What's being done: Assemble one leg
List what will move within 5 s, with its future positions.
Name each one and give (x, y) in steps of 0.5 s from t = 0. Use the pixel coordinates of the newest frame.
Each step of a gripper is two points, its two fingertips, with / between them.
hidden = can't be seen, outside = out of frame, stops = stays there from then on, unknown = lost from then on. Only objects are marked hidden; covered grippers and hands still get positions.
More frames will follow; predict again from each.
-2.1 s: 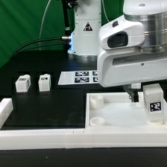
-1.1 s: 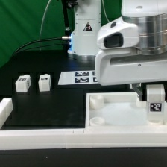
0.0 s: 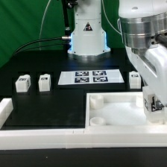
gripper: (153, 96)/(159, 104) (156, 96)/(158, 104) (150, 93)/(164, 109) (143, 97)/outside (139, 100)/outside (141, 101)/outside (147, 100)/(163, 98) (146, 100)/(161, 101) (150, 97)/(160, 103) (154, 96)/(158, 104) (148, 93)/(165, 108)

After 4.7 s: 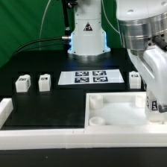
gripper: (152, 94)/(160, 106) (144, 94)/outside (142, 98)/outside (139, 102)/outside (146, 102)/(166, 99) (148, 101)/(164, 100) (150, 99)/(164, 102) (154, 98)/(163, 104) (152, 96)/(166, 107) (141, 99)/outside (137, 103)/outside

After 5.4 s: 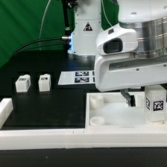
white table leg with marker tags: (156, 104) (154, 104) (151, 105) (150, 106) (153, 105) (155, 105) stops
gripper: (136, 105)/outside (145, 104)/(160, 102) (143, 104)/(158, 105) (146, 102)/(158, 107) (151, 101)/(157, 109) (149, 99)/(160, 112) (142, 98)/outside (138, 102)/outside (140, 104)/(166, 102) (146, 104)/(161, 103) (149, 101)/(164, 105)

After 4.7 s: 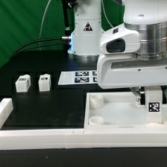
gripper: (146, 103)/(162, 103) (151, 101)/(164, 105) (157, 100)/(162, 108) (158, 98)/(161, 110) (148, 96)/(166, 111) (141, 95)/outside (133, 101)/outside (140, 101)/(160, 99) (143, 100)/(159, 101) (148, 99)/(161, 104) (155, 98)/(161, 106)

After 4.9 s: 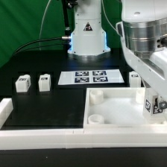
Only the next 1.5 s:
white table leg with marker tags: (154, 105) (152, 105) (150, 106) (150, 106)
white square tabletop with corner sockets: (127, 108) (126, 109) (124, 111) (124, 111)
gripper: (154, 98)/(161, 105) (158, 98)/(158, 107) (160, 95)/(158, 111) (151, 95)/(161, 113)

